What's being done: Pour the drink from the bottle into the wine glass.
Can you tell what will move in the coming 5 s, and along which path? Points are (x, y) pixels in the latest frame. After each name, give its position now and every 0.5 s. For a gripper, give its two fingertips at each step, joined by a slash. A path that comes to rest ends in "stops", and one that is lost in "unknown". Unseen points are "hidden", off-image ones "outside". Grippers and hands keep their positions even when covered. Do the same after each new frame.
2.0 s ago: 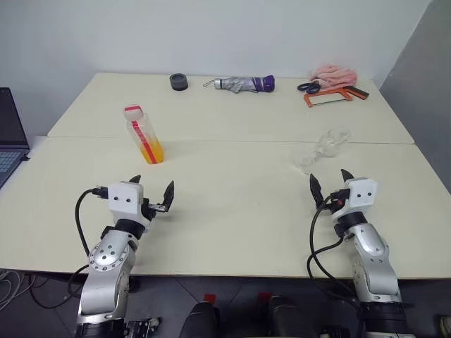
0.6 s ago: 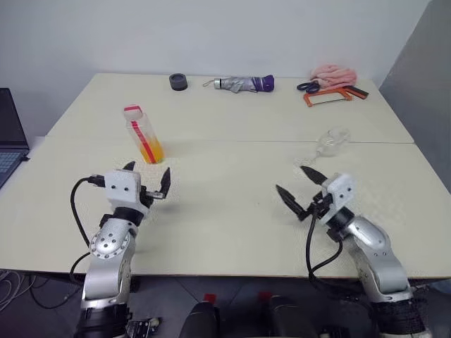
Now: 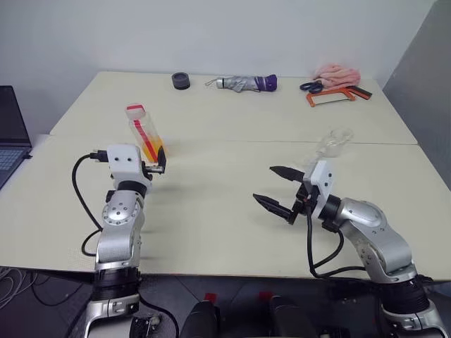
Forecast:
clear bottle of orange drink: (146, 137) (146, 137) (146, 137) (146, 137) (146, 137) (148, 135) (228, 164) (246, 179) stops
bottle cap with red stripe: (134, 112) (134, 112) (134, 112) (134, 112) (134, 112) (141, 111) (225, 139) (247, 156) stops
left gripper: (128, 145)/(161, 146) (127, 134)/(163, 135) (122, 125)/(159, 124) (121, 121)/(157, 120) (121, 120)/(157, 119) (132, 120)/(155, 119) (226, 142)/(242, 156) (248, 159)/(254, 180) stops
right gripper: (253, 194)/(269, 168) (247, 196)/(261, 168) (233, 190)/(247, 160) (226, 188)/(241, 158) (225, 188)/(240, 158) (225, 188)/(240, 158) (248, 183)/(266, 150) (230, 167)/(251, 139) (237, 166)/(255, 137) (246, 166)/(261, 135) (233, 163)/(259, 136)

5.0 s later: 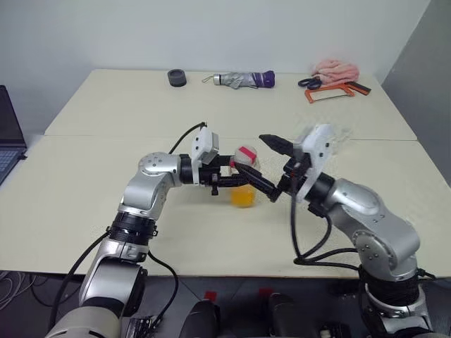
clear bottle of orange drink: (244, 179) (244, 177) (243, 179) (244, 178) (247, 171) (247, 170) (247, 170) (243, 173) stops
bottle cap with red stripe: (246, 156) (246, 155) (246, 158) (248, 155) (250, 148) (252, 148) (251, 148) (247, 150) (245, 151) stops
left gripper: (250, 160)/(257, 180) (251, 158)/(258, 178) (250, 161)/(257, 182) (252, 159)/(259, 178) (253, 152)/(260, 170) (254, 151)/(261, 169) (253, 152)/(260, 170) (251, 154)/(257, 174) (250, 155)/(256, 176) stops
right gripper: (233, 163)/(259, 136) (231, 161)/(253, 138) (233, 164)/(243, 145) (237, 162)/(247, 141) (236, 152)/(263, 131) (234, 149)/(260, 131) (238, 148)/(254, 136) (238, 158)/(247, 134) (229, 160)/(245, 130) (233, 156)/(254, 128) (240, 160)/(259, 133)

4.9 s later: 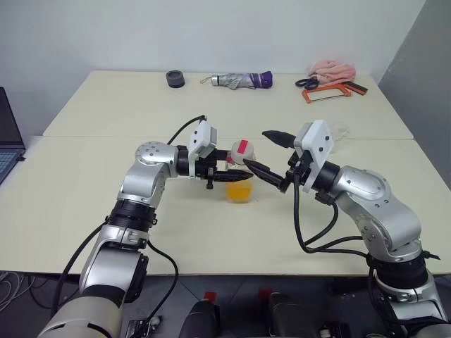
bottle cap with red stripe: (242, 150) (242, 151) (242, 151) (241, 151) (240, 151) (240, 151) (241, 151) (243, 151) (244, 151) (264, 163) (299, 184)
right gripper: (242, 159)/(261, 132) (229, 163)/(248, 133) (237, 160)/(257, 133) (245, 158)/(265, 133) (243, 164)/(261, 137) (230, 160)/(249, 133) (235, 163)/(254, 134) (233, 162)/(251, 134) (232, 159)/(246, 139) (252, 169)/(267, 153) (285, 188)/(304, 175)

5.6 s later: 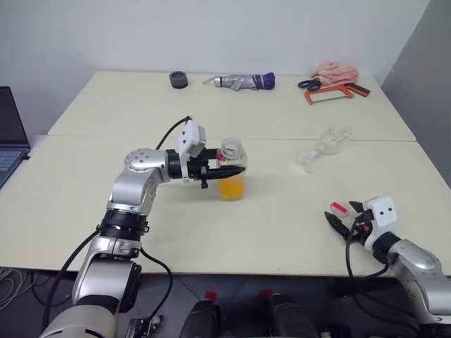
clear bottle of orange drink: (232, 170) (174, 147) (142, 138) (140, 138) (138, 139) (138, 139) (135, 139) (130, 141) stops
clear wine glass: (325, 147) (328, 148) (329, 148) (328, 148) (328, 148) (327, 148) (325, 147) (321, 145) (322, 146) (319, 115) (304, 128)
left gripper: (236, 151)/(246, 168) (165, 129)/(184, 137) (127, 126)/(152, 129) (125, 137)/(154, 141) (123, 148)/(157, 153) (142, 171)/(173, 180) (201, 182)/(217, 205) (222, 184)/(230, 213) stops
right gripper: (324, 211)/(349, 201) (258, 189)/(277, 168) (216, 183)/(232, 156) (216, 189)/(233, 163) (217, 195)/(233, 169) (252, 183)/(268, 164) (316, 144)/(324, 145) (310, 144)/(320, 157) (306, 146)/(313, 149) (305, 132)/(314, 132) (296, 146)/(303, 146)

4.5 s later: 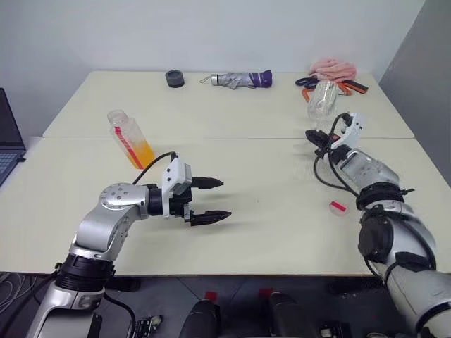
clear wine glass: (319, 115) (304, 128) (305, 146) (242, 137) (230, 145) (232, 146) (234, 146) stops
left gripper: (225, 184)/(232, 213) (225, 183)/(233, 213) (223, 180)/(234, 208) (179, 166)/(201, 184) (170, 158)/(193, 180) (175, 146)/(199, 169) (155, 153)/(182, 169) (134, 160)/(164, 168) (118, 160)/(149, 163) (120, 149)/(149, 153) (125, 147)/(149, 150)
right gripper: (305, 132)/(314, 132) (296, 146)/(303, 146) (290, 163)/(298, 163) (234, 154)/(242, 151) (227, 163)/(235, 159) (218, 170)/(241, 154) (226, 186)/(246, 164) (235, 201)/(251, 173) (237, 213)/(250, 181) (234, 212)/(246, 180) (230, 208)/(243, 174)

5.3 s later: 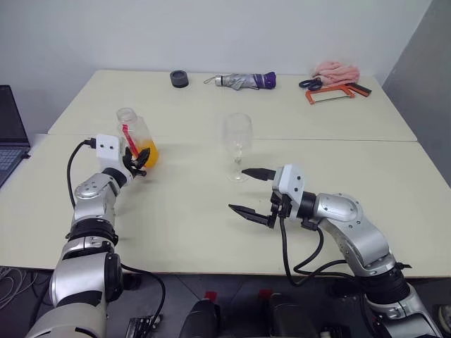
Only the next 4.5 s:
clear bottle of orange drink: (138, 139) (180, 112) (200, 101) (202, 97) (204, 92) (205, 86) (205, 82) stops
left gripper: (128, 146)/(149, 148) (168, 114)/(187, 123) (192, 94)/(202, 112) (197, 85)/(198, 108) (197, 77)/(194, 102) (197, 71)/(192, 95) (198, 66)/(192, 90) (197, 60)/(192, 85) stops
right gripper: (228, 205)/(241, 171) (239, 173)/(261, 146) (245, 159)/(270, 137) (246, 158)/(273, 137) (249, 161)/(276, 140) (251, 166)/(278, 144) (252, 170)/(278, 149) (249, 173)/(276, 150) (247, 174)/(274, 151) (246, 175)/(272, 152)

